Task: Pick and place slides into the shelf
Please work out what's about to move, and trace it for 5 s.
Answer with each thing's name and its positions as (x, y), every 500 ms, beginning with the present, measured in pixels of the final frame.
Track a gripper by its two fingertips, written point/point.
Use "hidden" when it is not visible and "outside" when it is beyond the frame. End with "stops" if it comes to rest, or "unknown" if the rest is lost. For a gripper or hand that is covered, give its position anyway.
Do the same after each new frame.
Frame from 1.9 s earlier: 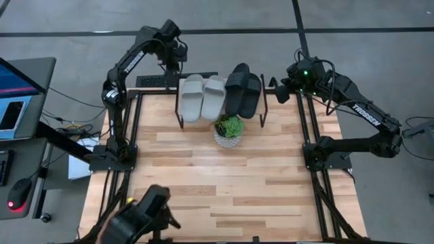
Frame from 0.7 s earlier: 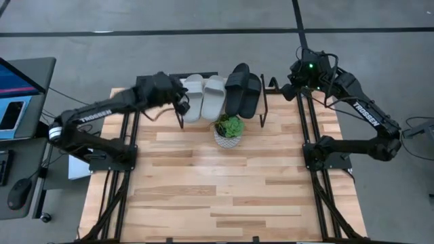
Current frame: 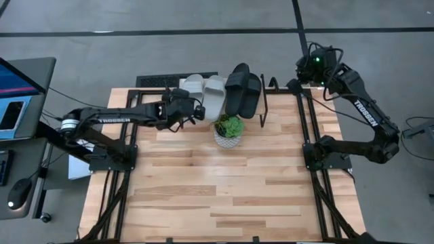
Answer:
robot's left gripper: (194, 99)/(194, 99) (190, 98)/(190, 98) (190, 98)/(190, 98) (189, 98)/(189, 98) (180, 97)/(180, 97) (179, 97)/(179, 97) (180, 98)/(180, 98) (194, 80)/(194, 80) (199, 86)/(199, 86) (203, 90)/(203, 90) (210, 96)/(210, 96)

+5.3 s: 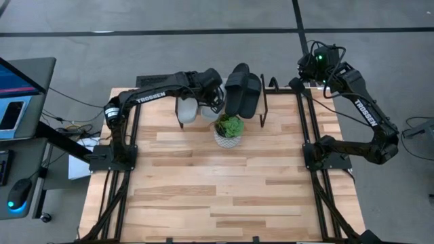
robot's left gripper: (213, 97)/(213, 97) (212, 91)/(212, 91) (205, 93)/(205, 93) (211, 98)/(211, 98) (213, 93)/(213, 93) (205, 97)/(205, 97) (208, 97)/(208, 97) (208, 87)/(208, 87) (205, 70)/(205, 70) (206, 63)/(206, 63) (211, 45)/(211, 45)
robot's right gripper: (298, 68)/(298, 68) (298, 68)/(298, 68) (298, 68)/(298, 68) (298, 68)/(298, 68) (297, 69)/(297, 69) (298, 69)/(298, 69) (298, 69)/(298, 69) (298, 69)/(298, 69) (298, 70)/(298, 70) (298, 70)/(298, 70) (289, 61)/(289, 61)

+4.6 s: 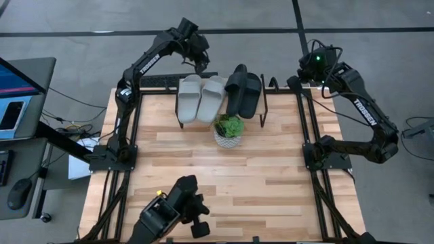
robot's left gripper: (208, 62)/(208, 62) (210, 37)/(210, 37) (195, 34)/(195, 34) (173, 50)/(173, 50) (159, 57)/(159, 57) (165, 62)/(165, 62) (166, 64)/(166, 64) stops
robot's right gripper: (298, 70)/(298, 70) (284, 51)/(284, 51) (258, 43)/(258, 43) (236, 50)/(236, 50) (225, 61)/(225, 61) (224, 94)/(224, 94) (223, 101)/(223, 101) (228, 99)/(228, 99) (223, 96)/(223, 96) (220, 93)/(220, 93) (224, 95)/(224, 95)

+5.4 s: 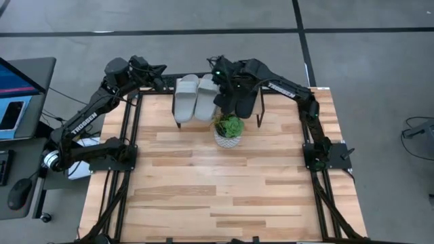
robot's right gripper: (223, 90)/(223, 90) (246, 85)/(246, 85) (246, 98)/(246, 98) (253, 94)/(253, 94) (259, 90)/(259, 90) (256, 77)/(256, 77) (237, 82)/(237, 82) (246, 76)/(246, 76) (242, 78)/(242, 78) (246, 76)/(246, 76) (242, 67)/(242, 67)

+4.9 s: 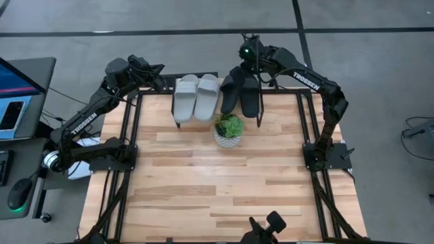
white slide sandal: (185, 99) (184, 99) (180, 100) (176, 100) stops
white slide sandal: (206, 98) (205, 98) (201, 99) (197, 100) stops
black slide sandal: (231, 90) (230, 89) (225, 90) (219, 92) stops
black slide sandal: (250, 94) (247, 94) (244, 93) (240, 93) stops
wooden shelf with black metal frame: (217, 100) (216, 100) (212, 100) (208, 100) stops
robot's left gripper: (163, 65)/(163, 65) (163, 65)/(163, 65) (163, 65)/(163, 65) (163, 65)/(163, 65) (163, 65)/(163, 65) (163, 65)/(163, 65) (163, 65)/(163, 65) (163, 65)/(163, 65) (157, 67)/(157, 67) (142, 75)/(142, 75) (132, 95)/(132, 95)
robot's right gripper: (243, 66)/(243, 66) (239, 74)/(239, 74) (233, 75)/(233, 75) (228, 77)/(228, 77) (228, 74)/(228, 74) (223, 79)/(223, 79) (221, 93)/(221, 93) (221, 90)/(221, 89) (220, 91)/(226, 83) stops

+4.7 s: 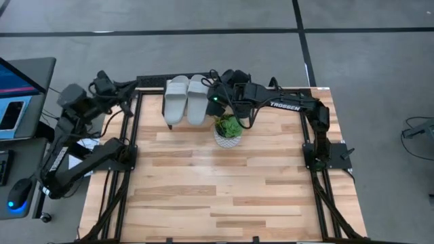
robot's left gripper: (139, 81)/(139, 81) (123, 96)/(123, 96) (120, 96)/(120, 96) (120, 96)/(120, 96) (121, 97)/(121, 97) (121, 98)/(121, 98) (116, 95)/(116, 95) stops
robot's right gripper: (220, 92)/(225, 85) (217, 94)/(224, 85) (219, 90)/(226, 82) (217, 93)/(223, 85) (221, 87)/(227, 80) (224, 83)/(225, 82) (224, 86)/(224, 86) (218, 88)/(218, 88) (219, 90)/(219, 90) (219, 93)/(219, 93) (216, 94)/(216, 94)

